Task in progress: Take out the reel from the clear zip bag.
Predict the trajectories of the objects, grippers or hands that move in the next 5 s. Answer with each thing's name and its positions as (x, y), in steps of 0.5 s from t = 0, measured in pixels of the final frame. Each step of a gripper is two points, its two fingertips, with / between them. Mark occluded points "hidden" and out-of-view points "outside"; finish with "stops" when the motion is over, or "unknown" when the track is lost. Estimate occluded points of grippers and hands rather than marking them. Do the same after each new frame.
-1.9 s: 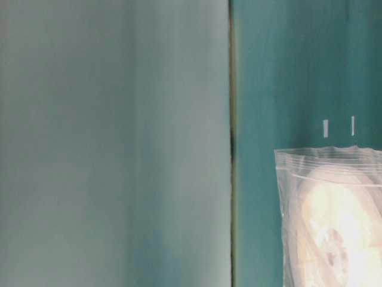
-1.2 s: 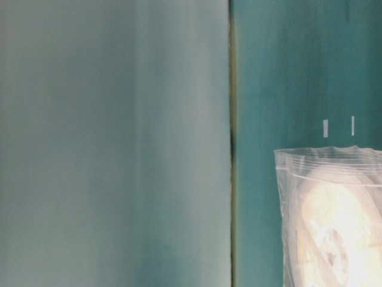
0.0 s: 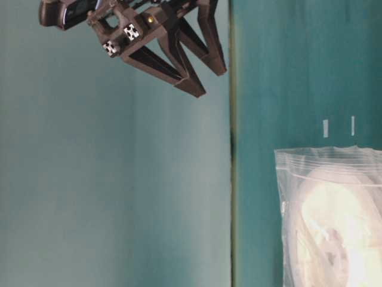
white plastic reel: (335, 251) (335, 251) (335, 251) (335, 251) (335, 248) (335, 246) (335, 246) (335, 243) (338, 246) stops
black robot gripper: (202, 96)/(223, 74) (209, 93)/(232, 70) (212, 92)/(235, 68) (215, 90)/(238, 66) (264, 117)/(284, 87) (305, 146)/(323, 111) (316, 177)/(334, 145) (310, 189)/(327, 156) (313, 197)/(326, 163) (316, 204)/(326, 171) (326, 193)/(332, 177)

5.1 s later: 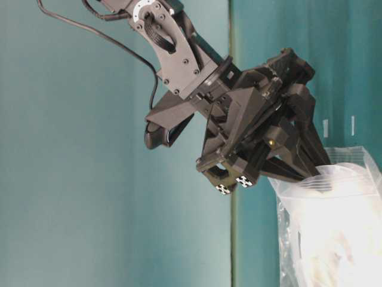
white plastic reel: (340, 246) (338, 224) (338, 169) (338, 119) (335, 87) (335, 59) (337, 46) (337, 36) stops
black robot gripper: (328, 189)/(334, 178) (324, 157)/(328, 150) (324, 99)/(327, 91) (325, 53)/(328, 44) (321, 25)/(324, 17) outside outside outside outside outside outside

